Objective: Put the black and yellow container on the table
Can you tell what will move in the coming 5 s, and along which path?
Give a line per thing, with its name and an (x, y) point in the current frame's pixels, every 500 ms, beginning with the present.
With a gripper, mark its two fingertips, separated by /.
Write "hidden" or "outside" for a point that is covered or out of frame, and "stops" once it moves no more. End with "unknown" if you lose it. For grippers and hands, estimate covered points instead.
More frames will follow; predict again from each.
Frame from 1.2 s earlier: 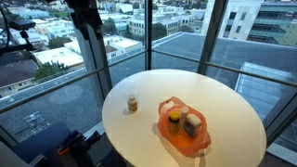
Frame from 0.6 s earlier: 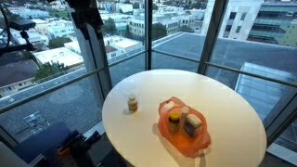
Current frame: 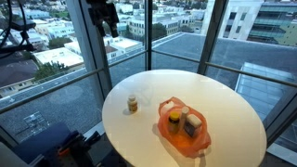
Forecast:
gripper: (115, 37)/(104, 37) (137, 51)/(126, 47) (148, 67)/(137, 60) (148, 68)/(138, 61) (162, 81)/(151, 72) (176, 103)/(166, 91) (182, 118)/(171, 104) (183, 125)/(173, 111) (183, 128)/(173, 114) (182, 125)/(172, 111) (179, 121)/(169, 109)

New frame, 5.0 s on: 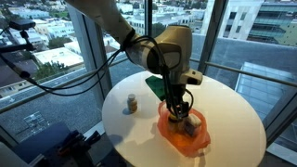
black and yellow container: (174, 122) (174, 122) (175, 122) (179, 114) (175, 96) (162, 87) (151, 96) (148, 106) (147, 115) (149, 117) (150, 118)
gripper: (179, 121)/(169, 109) (178, 123)/(169, 111) (179, 120)/(174, 114) (183, 112)/(177, 106) (181, 93)/(175, 89) (165, 81)/(159, 77) (153, 91)/(147, 88) (150, 103)/(144, 99) (150, 110)/(144, 106) (151, 113)/(146, 109) (155, 114)/(144, 106)

